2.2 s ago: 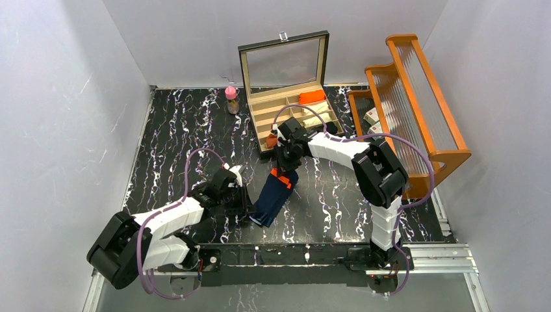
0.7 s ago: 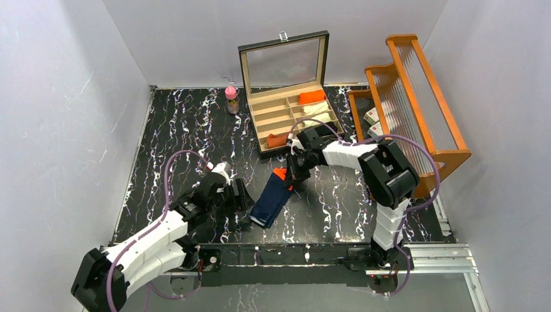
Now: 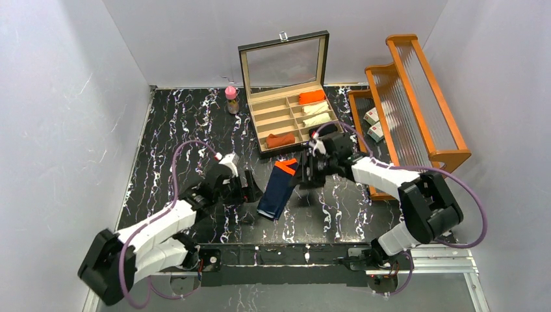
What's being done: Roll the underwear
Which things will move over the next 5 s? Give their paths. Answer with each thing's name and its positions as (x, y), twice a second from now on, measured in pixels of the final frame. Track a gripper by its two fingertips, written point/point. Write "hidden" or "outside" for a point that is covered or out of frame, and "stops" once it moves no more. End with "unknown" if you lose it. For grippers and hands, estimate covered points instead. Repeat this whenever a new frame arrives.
navy underwear with orange waistband: (278, 189) (279, 191) (280, 193) (280, 196) stops
robot's left gripper: (243, 195)/(263, 193) (257, 195)/(272, 194) (263, 210)/(272, 211) (267, 218)/(273, 218) (263, 218)/(274, 217) (264, 220)/(276, 219) (272, 220)/(277, 219) (269, 220)/(271, 220) (263, 221)/(265, 220) (267, 218)/(269, 217) (267, 218)/(268, 217)
robot's right gripper: (289, 185)/(298, 188) (278, 200)/(290, 205) (276, 205)/(285, 209) (281, 213)/(288, 217) (289, 220)/(289, 220) (287, 220)/(287, 220) (288, 220)/(288, 220) (284, 208)/(293, 203) (283, 219)/(284, 201) (283, 228)/(279, 216) (280, 227)/(278, 222)

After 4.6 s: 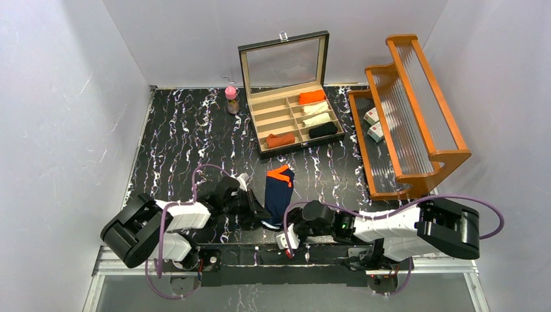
robot's left gripper: (267, 217)/(269, 217) (267, 218)/(268, 217) (261, 218)/(266, 216) (247, 214)/(259, 208) (242, 212)/(256, 209) (245, 212)/(258, 211) (257, 219)/(269, 222) (262, 214)/(274, 217) (269, 210)/(275, 211) (272, 208)/(277, 209) (274, 208)/(278, 208)
robot's right gripper: (284, 228)/(279, 218) (280, 227)/(278, 223) (278, 226)/(278, 226) (276, 226)/(276, 226) (276, 223)/(276, 223) (285, 223)/(285, 223) (288, 219)/(288, 219) (289, 219)/(289, 219) (289, 216)/(290, 218) (291, 206)/(305, 205) (293, 202)/(306, 191)

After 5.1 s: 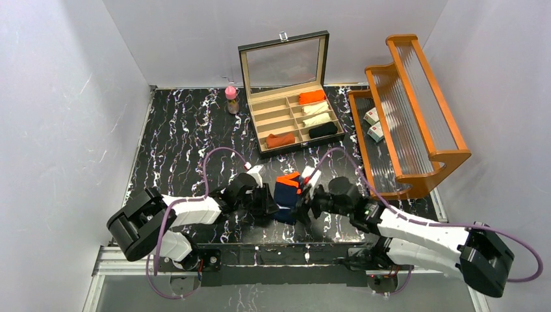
navy underwear with orange waistband: (288, 197) (289, 194) (291, 194) (291, 194) (283, 198) (275, 203) (270, 209) (269, 208) stops
robot's left gripper: (274, 208)/(278, 208) (276, 208)/(280, 208) (278, 208)/(282, 208) (279, 208)/(283, 209) (276, 208)/(282, 208) (249, 211)/(263, 209) (239, 210)/(254, 209) (245, 212)/(259, 212) (247, 214)/(260, 214) (250, 216)/(263, 215) (256, 212)/(259, 211)
robot's right gripper: (289, 212)/(299, 195) (290, 227)/(289, 214) (292, 224)/(291, 213) (292, 218)/(292, 211) (292, 214)/(292, 212) (278, 219)/(278, 216) (272, 227)/(272, 224) (268, 222)/(268, 220) (271, 217)/(272, 217) stops

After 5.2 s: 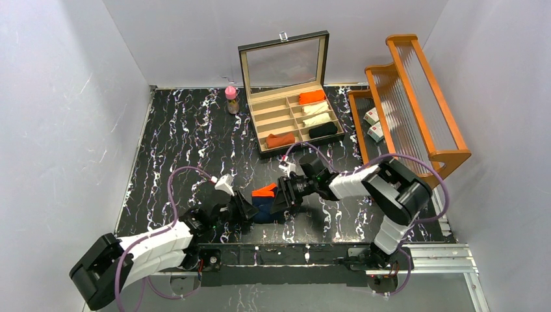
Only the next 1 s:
robot's right gripper: (270, 211)/(276, 210) (283, 208)/(290, 195) (276, 233)/(274, 215)

